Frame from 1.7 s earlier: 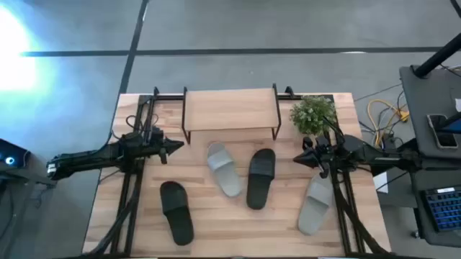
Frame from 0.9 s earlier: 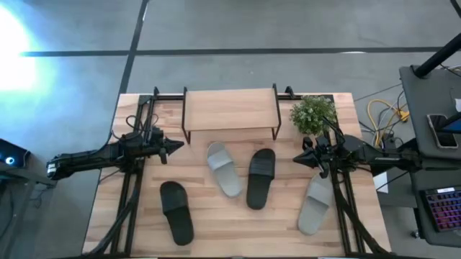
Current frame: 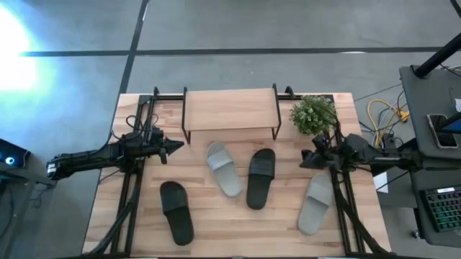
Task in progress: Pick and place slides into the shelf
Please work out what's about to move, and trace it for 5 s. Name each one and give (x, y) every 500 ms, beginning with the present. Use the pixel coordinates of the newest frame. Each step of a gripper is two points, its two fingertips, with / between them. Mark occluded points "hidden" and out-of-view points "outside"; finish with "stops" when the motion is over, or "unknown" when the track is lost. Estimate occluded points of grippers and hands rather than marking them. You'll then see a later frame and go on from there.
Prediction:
gray slide sandal: (316, 204) (316, 204) (316, 204) (316, 204) (316, 204) (315, 203) (312, 200) (297, 198) (266, 190) (246, 176) (244, 166)
robot's right gripper: (301, 167)/(301, 167) (330, 142)/(330, 142) (300, 170)/(300, 170) (305, 217)/(306, 215) (317, 210)/(324, 202) (323, 193)/(330, 186) (325, 182)/(327, 180) (301, 185)/(301, 185) (262, 167)/(263, 167) (242, 154)/(242, 154) (242, 148)/(241, 147)

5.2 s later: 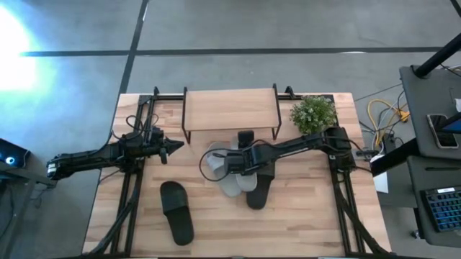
black slide sandal: (261, 178) (261, 178) (261, 178) (261, 178) (261, 178) (261, 178) (257, 173) (253, 167) (242, 145) (225, 110) (219, 107)
robot's right gripper: (241, 150)/(241, 145) (243, 149)/(243, 140) (253, 151)/(254, 141) (263, 171)/(264, 161) (267, 175)/(270, 166) (268, 174)/(270, 165) (273, 167)/(273, 166) (280, 159)/(280, 159) (241, 121)/(241, 121) (231, 96)/(231, 95) (225, 88)/(225, 88)

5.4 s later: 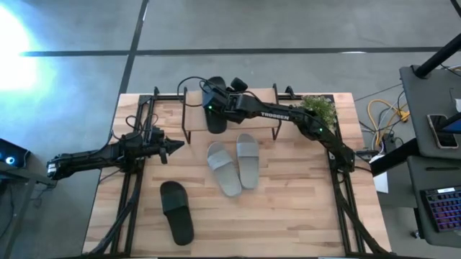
black slide sandal: (176, 213) (176, 213) (176, 213) (176, 213) (176, 213) (176, 213) (176, 213) (177, 204) (178, 194) (181, 192) (184, 190)
robot's left gripper: (184, 143)/(184, 143) (185, 144)/(185, 144) (182, 133)/(182, 133) (179, 136)/(179, 136) (183, 170)/(183, 170) (175, 200)/(175, 200) (171, 221)/(172, 226) (172, 207)/(175, 214) (178, 196)/(180, 203) (184, 190)/(185, 197) (189, 187)/(190, 190)
robot's right gripper: (224, 93)/(226, 91) (223, 98)/(228, 91) (232, 102)/(239, 94) (242, 117)/(248, 108) (254, 120)/(261, 112) (256, 114)/(262, 105) (260, 104)/(266, 95) (261, 106)/(267, 98) (265, 108)/(271, 100) (266, 110)/(273, 101) (264, 118)/(271, 110)

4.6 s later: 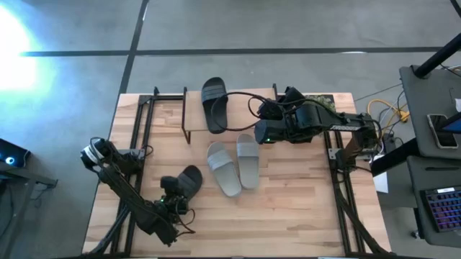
black slide sandal: (215, 105) (215, 105) (215, 105) (215, 105) (220, 101) (226, 96) (222, 97) stops
black slide sandal: (181, 192) (185, 189) (185, 180) (218, 142) (242, 107) (249, 95) (248, 111) (250, 96) (250, 100) stops
robot's left gripper: (184, 189)/(185, 196) (191, 186)/(191, 187) (187, 163)/(187, 164) (217, 106)/(217, 106) (238, 74)/(238, 74) (241, 81)/(241, 81) (240, 92)/(240, 92) (243, 82)/(243, 82) (243, 88)/(245, 91) (238, 88)/(241, 94) (215, 58)/(216, 58)
robot's right gripper: (266, 110)/(273, 102) (264, 123)/(271, 114) (276, 128)/(283, 120) (293, 113)/(300, 107) (310, 101)/(317, 95) (319, 101)/(325, 96) (321, 100)/(327, 95) (320, 101)/(326, 96) (321, 99)/(327, 94) (321, 96)/(328, 92) (306, 103)/(307, 102)

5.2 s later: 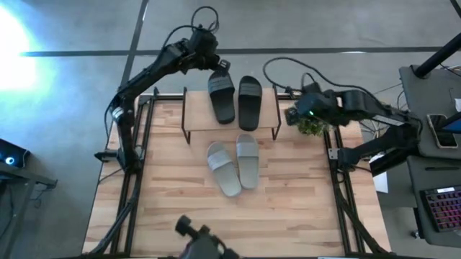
black slide sandal: (222, 97) (222, 97) (222, 99) (223, 104) (224, 108) (224, 108) (223, 108) stops
robot's left gripper: (216, 60)/(216, 60) (217, 67)/(217, 67) (221, 77)/(221, 77) (226, 84)/(226, 84) (201, 75)/(201, 75) (195, 97)/(196, 98) (196, 99)/(197, 99) (197, 99)/(198, 99) (208, 109)/(208, 109) (221, 109)/(221, 109) (227, 107)/(227, 107)
robot's right gripper: (295, 103)/(295, 103) (287, 102)/(287, 102) (284, 100)/(284, 100) (286, 98)/(286, 98) (276, 99)/(276, 99) (266, 97)/(266, 97) (263, 88)/(263, 88) (260, 91)/(260, 91) (256, 82)/(256, 82) (249, 86)/(249, 86) (244, 91)/(244, 91)

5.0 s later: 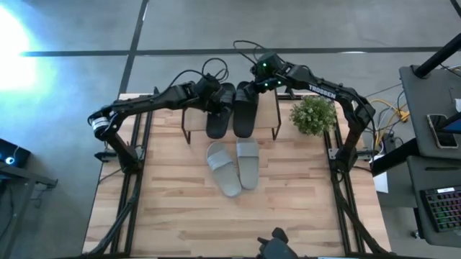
robot's left gripper: (227, 107)/(227, 107) (226, 103)/(226, 103) (225, 103)/(226, 104) (204, 106)/(204, 106) (200, 114)/(200, 114) (195, 108)/(196, 108) (196, 108)/(197, 109) (200, 112)/(200, 112) (218, 127)/(218, 127) (217, 128)/(217, 128) (217, 122)/(217, 123)
robot's right gripper: (244, 91)/(244, 91) (245, 92)/(245, 92) (258, 91)/(258, 91) (259, 111)/(259, 111) (258, 105)/(258, 105) (260, 112)/(260, 112) (253, 115)/(253, 115) stops

